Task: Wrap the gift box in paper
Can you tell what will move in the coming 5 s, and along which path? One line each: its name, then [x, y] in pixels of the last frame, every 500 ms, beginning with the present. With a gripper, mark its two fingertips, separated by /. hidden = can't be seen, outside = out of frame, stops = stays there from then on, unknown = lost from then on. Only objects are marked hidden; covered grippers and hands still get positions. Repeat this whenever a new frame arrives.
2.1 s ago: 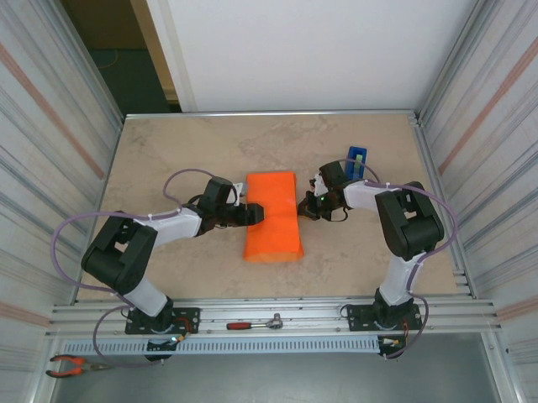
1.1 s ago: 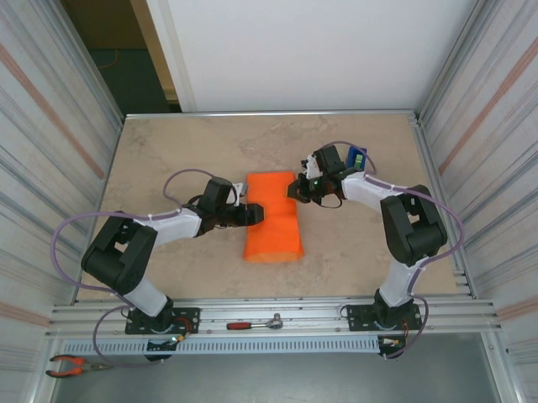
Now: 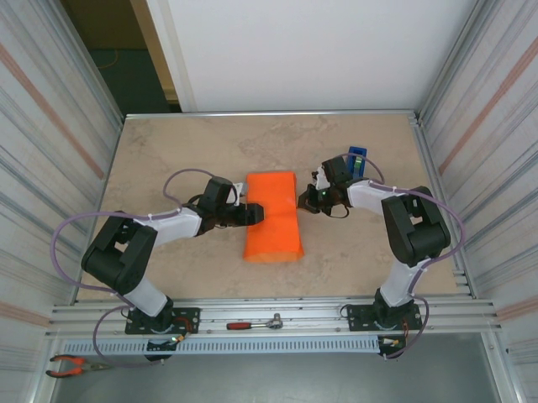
robot's left gripper: [249, 218]/[263, 217] [237, 213]/[255, 209] [237, 209]/[253, 202] [248, 224]/[266, 217] [233, 223]/[249, 214] [228, 235]/[240, 228] [235, 215]/[249, 209] [226, 229]/[236, 226] [238, 240]/[249, 239] [235, 236]/[247, 234] [230, 231]/[242, 229]
robot's right gripper: [297, 206]/[297, 206] [311, 203]/[320, 209] [303, 201]/[317, 209] [280, 227]/[297, 233] [296, 228]/[314, 236] [314, 237]/[317, 238] [301, 201]/[303, 203] [318, 224]/[320, 225] [303, 237]/[304, 238] [311, 229]/[312, 229] [305, 231]/[306, 231]

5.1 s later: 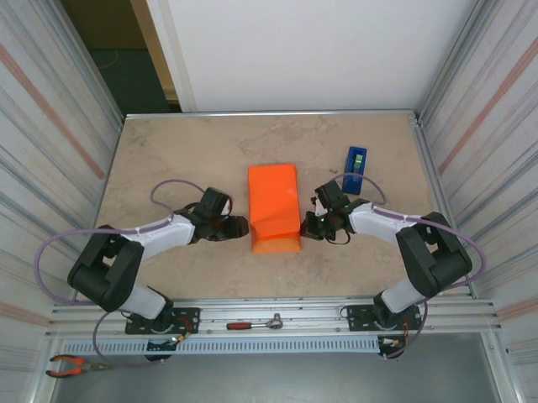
robot's left gripper: [233, 231]/[246, 229] [230, 220]/[241, 218] [254, 218]/[264, 218] [256, 219]/[267, 219] [267, 221]/[274, 221] [264, 215]/[274, 215] [246, 186]/[262, 181] [258, 180]/[271, 176] [256, 180]/[269, 175] [239, 187]/[254, 181] [249, 205]/[260, 201]
robot's right gripper: [302, 232]/[302, 233] [315, 218]/[316, 219] [309, 208]/[310, 208] [309, 209]/[309, 209] [310, 207]/[310, 207] [309, 198]/[316, 202] [293, 166]/[309, 177] [285, 172]/[295, 180] [287, 163]/[301, 174] [299, 178]/[314, 190] [290, 193]/[298, 199]

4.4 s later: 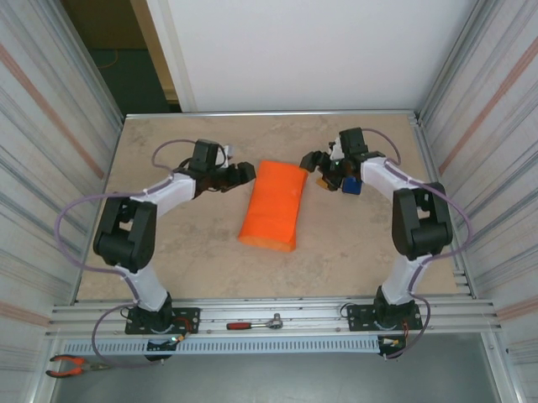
orange paper-wrapped gift box: [274, 205] [275, 201] [276, 198] [276, 198] [276, 198] [279, 198] [280, 198] [280, 198] [279, 196] stops
robot's left gripper: [241, 181]/[255, 175] [244, 204]/[256, 199] [250, 205]/[263, 200] [236, 215]/[243, 212] [243, 228]/[250, 225] [250, 228]/[257, 226] [237, 218]/[251, 214] [255, 222]/[273, 221] [250, 225]/[269, 224] [249, 219]/[269, 219] [247, 218]/[264, 218]
robot's right gripper: [300, 168]/[315, 180] [290, 194]/[300, 201] [290, 179]/[301, 187] [318, 207]/[320, 209] [306, 222]/[306, 222] [301, 225]/[302, 225] [318, 204]/[331, 213] [302, 205]/[318, 213] [298, 219]/[312, 224] [298, 211]/[313, 214] [295, 219]/[300, 219]

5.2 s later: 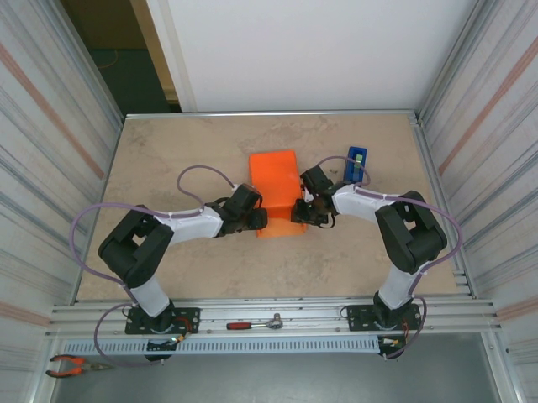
robot's left gripper: [248, 218]/[262, 218] [254, 221]/[260, 220] [255, 221]/[261, 220] [256, 225]/[262, 225] [259, 227]/[260, 227] [259, 227]/[259, 227] [257, 227]/[261, 227] [253, 219]/[268, 218] stops
robot's right gripper: [295, 218]/[303, 219] [300, 220]/[301, 220] [300, 220]/[300, 220] [299, 220]/[300, 220] [296, 219]/[307, 221] [299, 223]/[309, 225] [294, 216]/[312, 219] [296, 216]/[311, 219] [296, 209]/[323, 213] [299, 210]/[323, 216] [295, 211]/[310, 213]

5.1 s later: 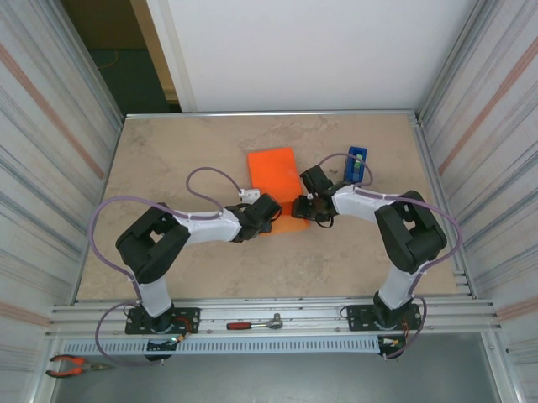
robot's right gripper: [296, 212]/[310, 214] [300, 215]/[302, 215] [300, 216]/[300, 216] [298, 218]/[299, 218] [298, 218]/[298, 218] [298, 218]/[298, 218] [295, 216]/[309, 219] [298, 214]/[307, 215] [306, 225]/[308, 225] [305, 224]/[307, 224] [301, 220]/[316, 222]

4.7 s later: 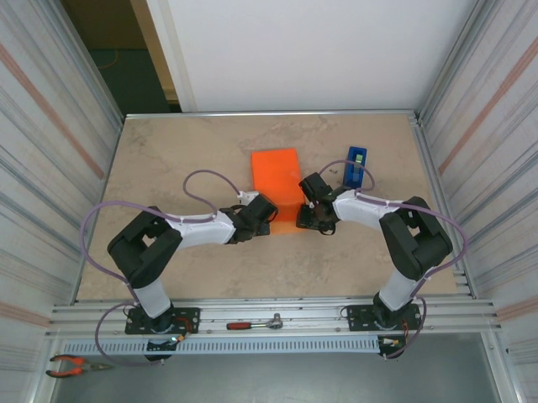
robot's left gripper: [253, 223]/[262, 222] [250, 218]/[266, 217] [243, 198]/[269, 204] [257, 186]/[275, 204] [260, 188]/[274, 207] stops
robot's right gripper: [302, 223]/[313, 224] [297, 212]/[313, 215] [298, 211]/[314, 214] [298, 212]/[314, 214] [298, 212]/[314, 214] [306, 214]/[322, 218] [306, 215]/[318, 219] [306, 221]/[312, 223] [305, 219]/[306, 219] [298, 211]/[299, 211] [289, 211]/[290, 211]

